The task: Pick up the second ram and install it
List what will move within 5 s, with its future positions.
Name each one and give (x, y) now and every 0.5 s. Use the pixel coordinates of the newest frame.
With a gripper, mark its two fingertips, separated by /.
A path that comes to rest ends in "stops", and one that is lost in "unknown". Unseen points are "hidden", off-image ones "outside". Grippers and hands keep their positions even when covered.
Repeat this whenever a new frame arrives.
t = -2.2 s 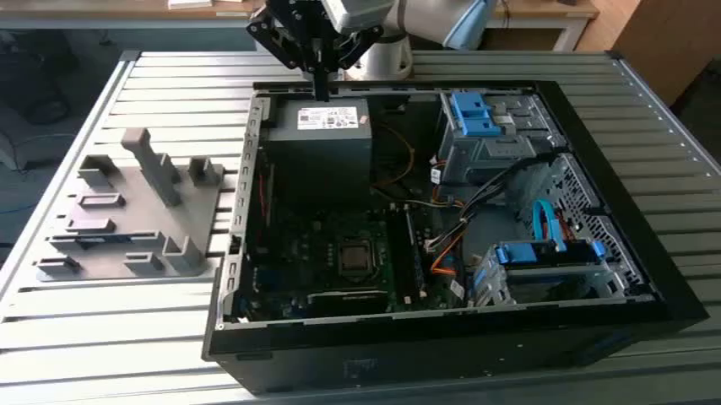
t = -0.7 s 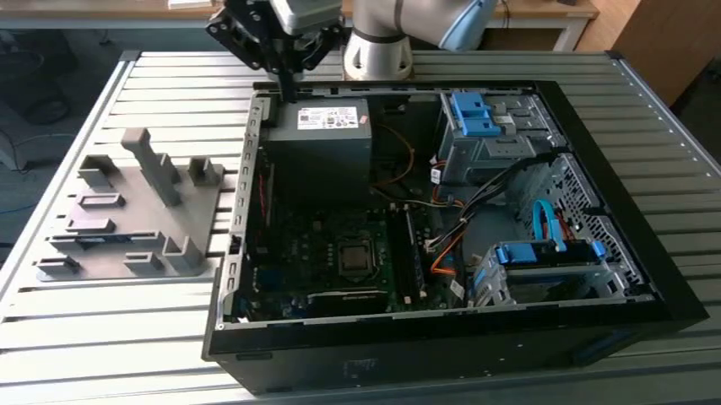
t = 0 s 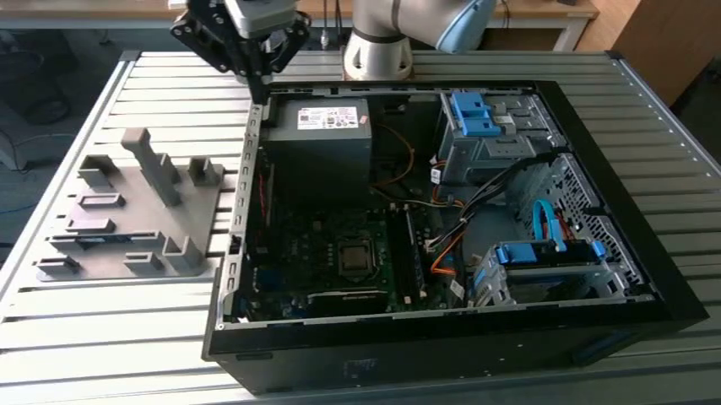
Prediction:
gripper: (263, 103)/(263, 103) (243, 107)/(243, 107) (225, 114)/(225, 114) (206, 118)/(206, 118) (186, 122)/(186, 122) (168, 130)/(167, 130) (157, 138)/(157, 138) (147, 140)/(147, 140) (147, 145)/(147, 145) (131, 150)/(130, 150) (115, 156)/(115, 156)

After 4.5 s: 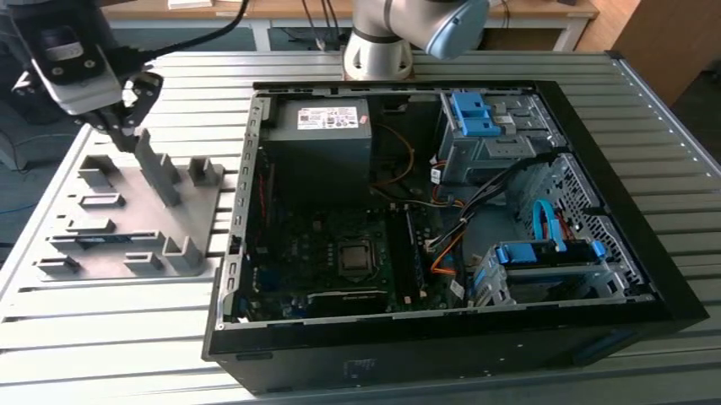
gripper: (131, 150)/(130, 150) (115, 156)/(115, 156) (107, 162)/(107, 162) (101, 168)/(100, 168) (99, 174)/(98, 174) (98, 182)/(98, 182) (98, 190)/(98, 190) (98, 197)/(98, 197) (99, 203)/(99, 203) (102, 208)/(102, 208) (105, 213)/(105, 213)

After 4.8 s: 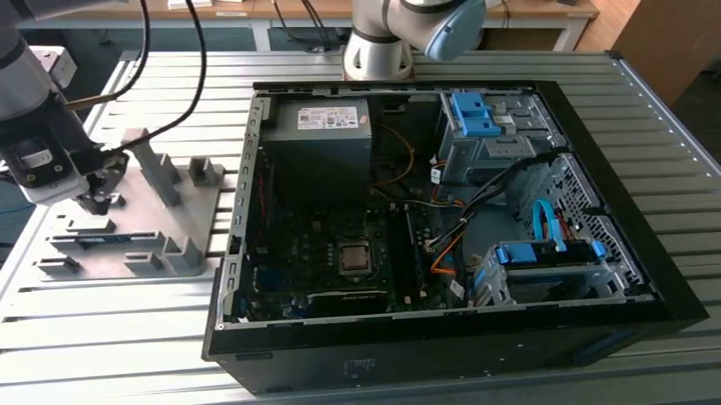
gripper: (104, 211)/(104, 211) (106, 216)/(106, 216) (106, 220)/(106, 220) (107, 224)/(107, 224) stops

